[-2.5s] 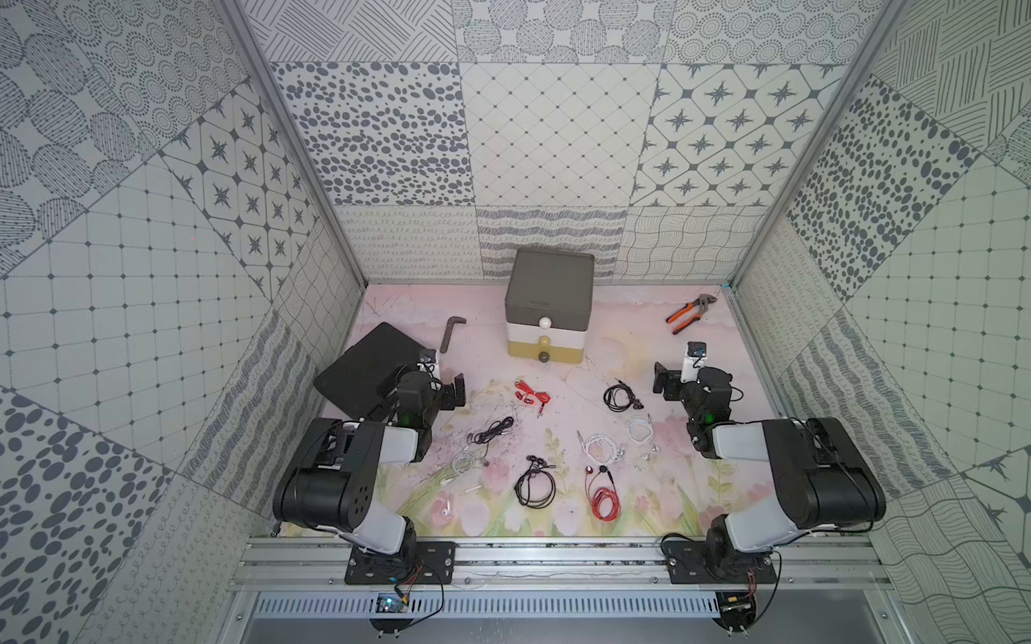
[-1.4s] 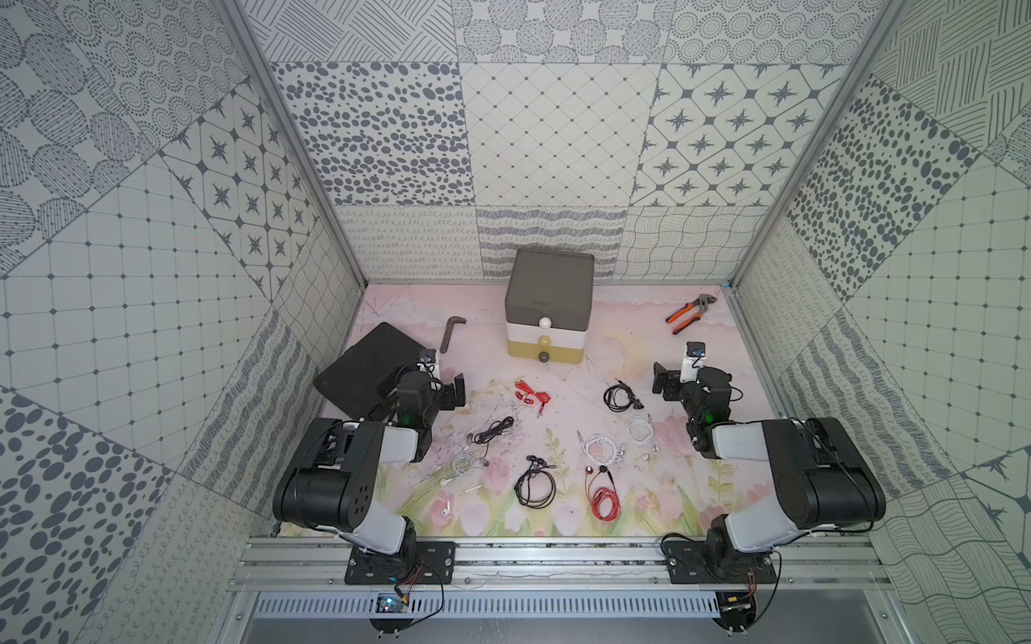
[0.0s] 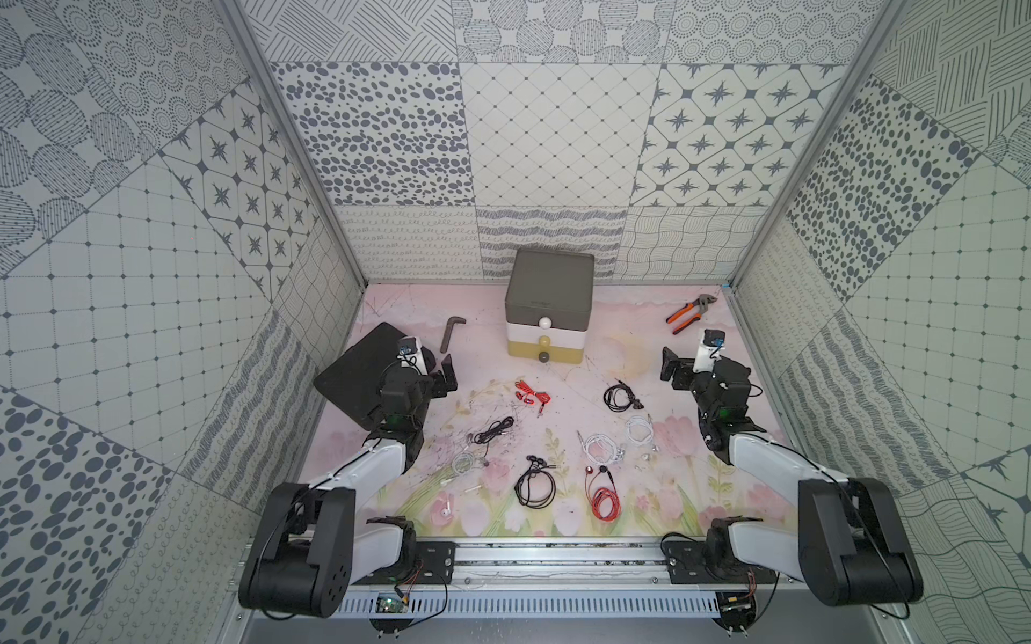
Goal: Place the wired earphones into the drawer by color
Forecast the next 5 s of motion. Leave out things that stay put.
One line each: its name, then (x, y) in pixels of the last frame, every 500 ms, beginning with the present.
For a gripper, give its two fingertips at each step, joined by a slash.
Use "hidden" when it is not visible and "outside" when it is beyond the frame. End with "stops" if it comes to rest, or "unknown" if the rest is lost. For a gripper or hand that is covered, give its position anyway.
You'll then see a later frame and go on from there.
dark grey drawer with white knob: (549, 293) (549, 293) (549, 293) (549, 293) (549, 293) (549, 293) (549, 293) (549, 294) (549, 296) (547, 308) (546, 316)
left gripper: (449, 356)/(443, 362) (450, 352)/(434, 361) (481, 349)/(458, 354) (531, 344)/(510, 339) (545, 334)/(530, 326) (552, 327)/(538, 317) (553, 325)/(539, 316) (552, 324)/(541, 318) (551, 328)/(540, 322) (548, 341)/(537, 334) (546, 348)/(535, 341)
right gripper: (664, 348)/(672, 356) (648, 345)/(667, 348) (630, 349)/(657, 349) (620, 359)/(647, 358) (622, 359)/(650, 359) (624, 358)/(652, 359) (625, 357)/(652, 359) (625, 357)/(652, 359) (625, 357)/(652, 359) (625, 357)/(652, 359) (617, 364)/(643, 364)

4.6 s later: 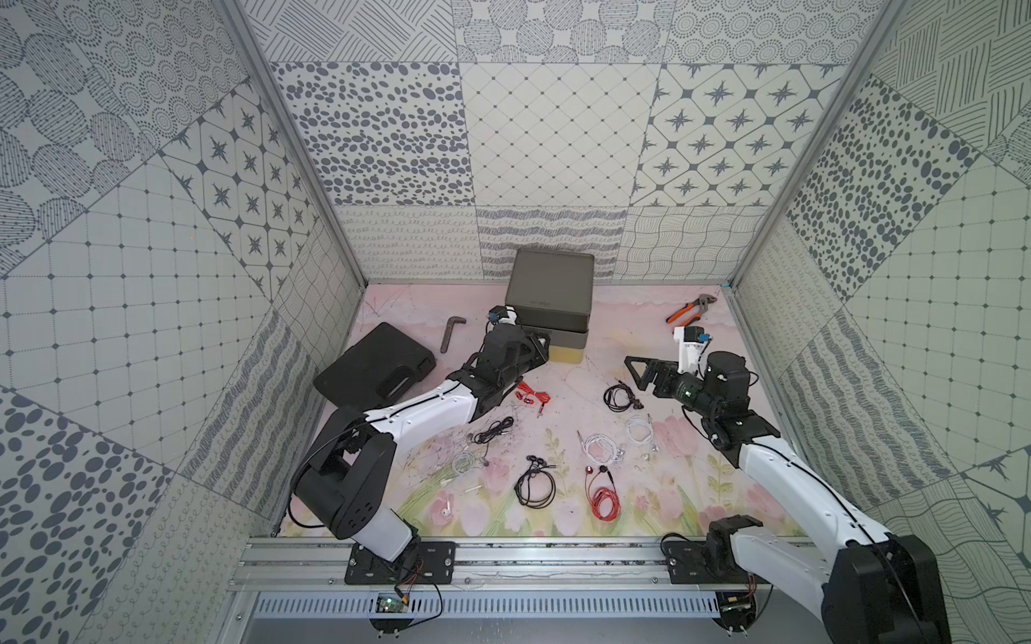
dark grey drawer with white knob: (546, 311) (546, 317) (544, 322) (544, 324) (544, 324) (544, 324) (544, 324) (544, 324) (544, 325) (544, 329) (543, 334)
bundled red earphones: (532, 394) (532, 394) (532, 394) (532, 394) (532, 394) (532, 394) (532, 394) (541, 393) (562, 392) (597, 394) (620, 380)
left gripper: (548, 343)/(536, 336) (546, 349)/(535, 343) (544, 355)/(533, 348) (544, 356)/(533, 349) stops
right gripper: (625, 357)/(652, 359) (614, 366)/(639, 365) (594, 378)/(617, 376) (563, 398)/(583, 391) (551, 400)/(568, 391) (542, 398)/(554, 390) (542, 396)/(547, 392) (552, 395)/(555, 392) (572, 396)/(575, 393) (608, 400)/(612, 397) (632, 389)/(635, 385)

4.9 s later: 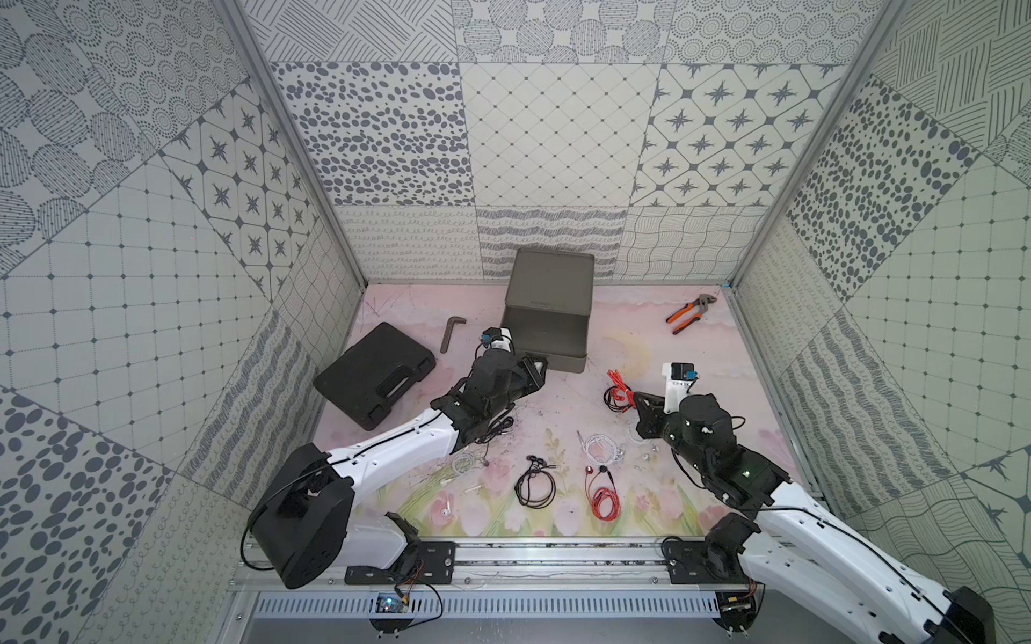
bundled red earphones: (620, 388) (612, 352) (567, 335) (539, 329) (534, 337) stops
left gripper: (546, 364)/(532, 357) (549, 362)/(526, 358) (530, 372)/(508, 371) (510, 389)/(488, 392) (501, 401)/(478, 404) (500, 407)/(478, 410) (503, 421)/(481, 422) stops
right gripper: (631, 396)/(635, 393) (627, 361)/(630, 357) (581, 336)/(584, 333) (553, 329)/(556, 326) (537, 334)/(547, 325) (554, 353)/(572, 345) (589, 423)/(606, 410) (602, 475)/(608, 454) (609, 505)/(609, 480) (609, 507)/(607, 488) (609, 509)/(608, 497)

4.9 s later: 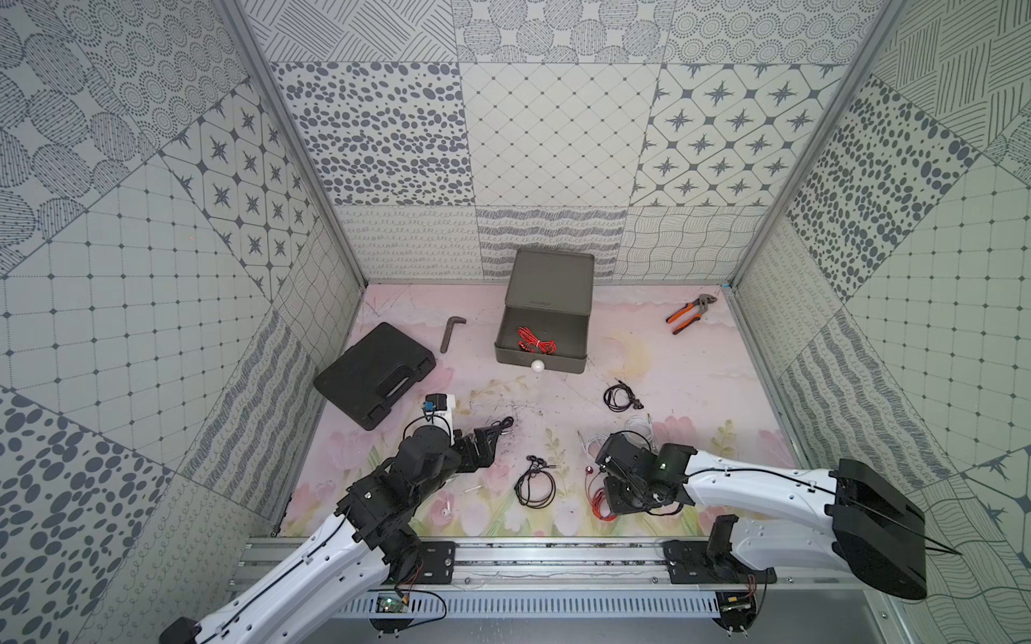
coiled red earphones: (603, 496) (603, 496) (605, 491) (605, 470) (595, 416) (582, 353) (565, 328) (559, 325) (559, 334) (566, 346) (567, 348)
left gripper: (499, 428)/(477, 428) (499, 428)/(477, 428) (498, 429)/(476, 428) (499, 430)/(475, 428) (502, 429)/(478, 427) (507, 426)/(483, 424) (513, 422)/(489, 421) (514, 419)/(490, 417) (515, 414)/(491, 413) (522, 403)/(498, 401) (536, 384)/(515, 378)
right gripper: (609, 509)/(607, 496) (609, 508)/(608, 499) (614, 500)/(614, 494) (617, 473)/(618, 467) (609, 414)/(611, 409) (595, 351)/(596, 346) (578, 327)/(580, 322) (570, 324)/(571, 319) (566, 329)/(573, 320) (577, 330)/(592, 320) (599, 352)/(620, 347)

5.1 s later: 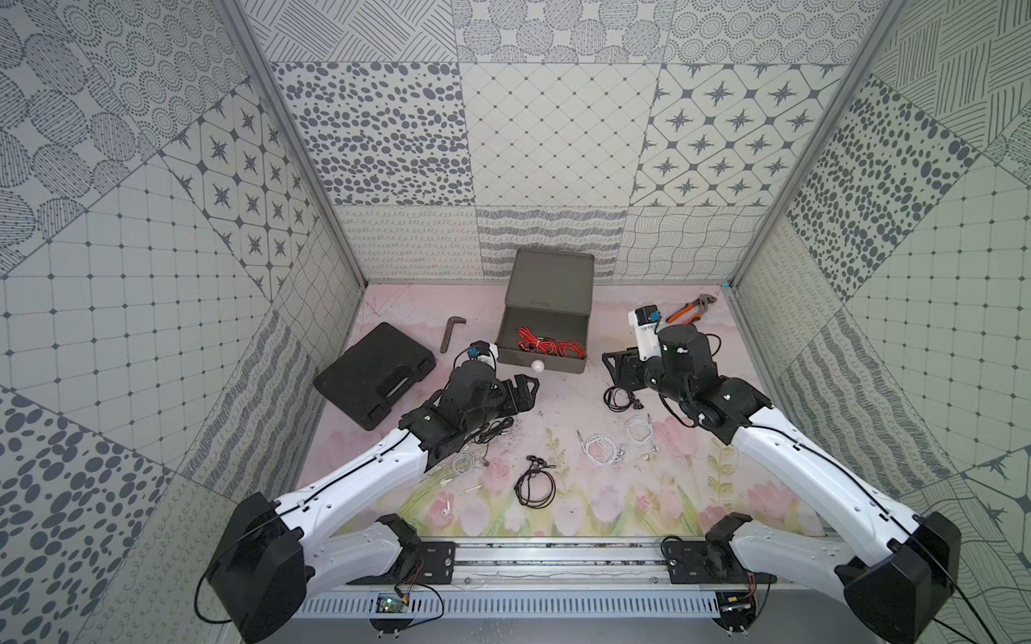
dark grey drawer with white knob: (543, 335) (543, 335) (543, 335) (543, 331) (545, 319) (548, 304) (549, 293) stops
bundled red earphones: (536, 341) (536, 341) (536, 341) (537, 337) (539, 325) (541, 312) hidden hidden hidden hidden hidden
coiled red earphones: (567, 348) (567, 348) (567, 348) (567, 343) (568, 331) (570, 317) hidden hidden hidden hidden hidden
left gripper: (538, 382)/(517, 375) (543, 370)/(520, 364) (545, 363)/(522, 357) (546, 355)/(524, 349) (547, 343)/(526, 336) (550, 328)/(529, 322) (551, 317)/(532, 312) (551, 319)/(531, 315) (548, 337)/(529, 332) stops
right gripper: (603, 356)/(623, 351) (609, 366)/(632, 360) (613, 370)/(638, 361) (616, 372)/(641, 363) stops

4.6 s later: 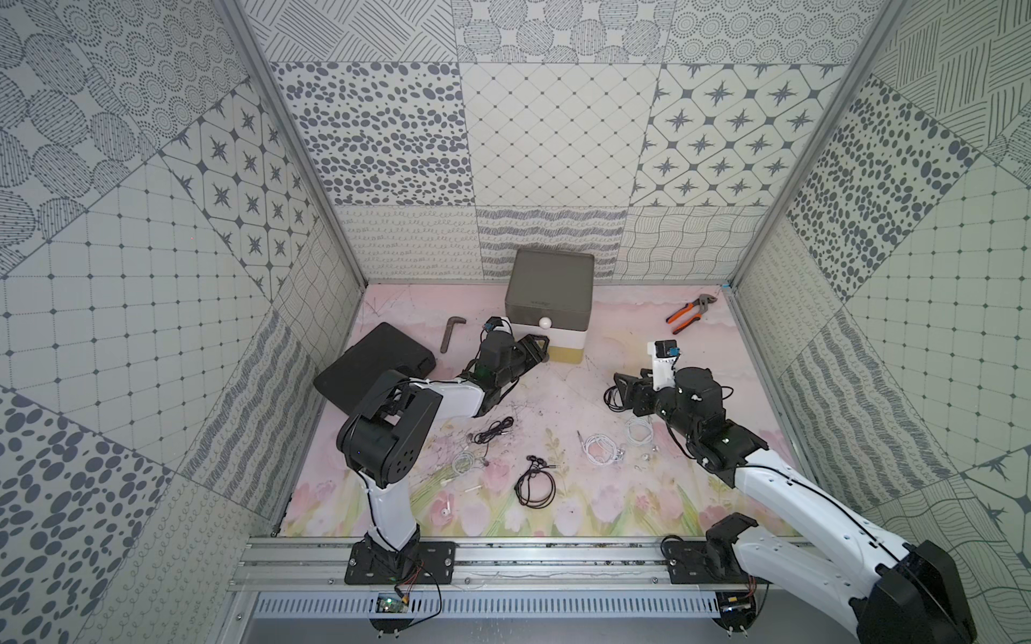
white drawer with yellow knob: (548, 312) (547, 314) (546, 316) (545, 322) (543, 335) (541, 344) stops
left gripper: (549, 340)/(530, 335) (548, 341)/(532, 337) (547, 342)/(535, 339) (545, 349)/(534, 346) (544, 363)/(527, 360) (544, 371)/(522, 369) (541, 370)/(517, 369) (533, 379)/(509, 378) (524, 403)/(501, 402) (516, 428)/(493, 427) (507, 442)/(489, 441)
right gripper: (614, 375)/(641, 370) (614, 375)/(642, 370) (615, 374)/(642, 369) (615, 374)/(643, 369) (615, 374)/(643, 369) (615, 374)/(643, 369) (615, 375)/(641, 370) (612, 378)/(637, 373) (609, 383)/(632, 377) (605, 387)/(627, 381) (603, 390)/(623, 383)

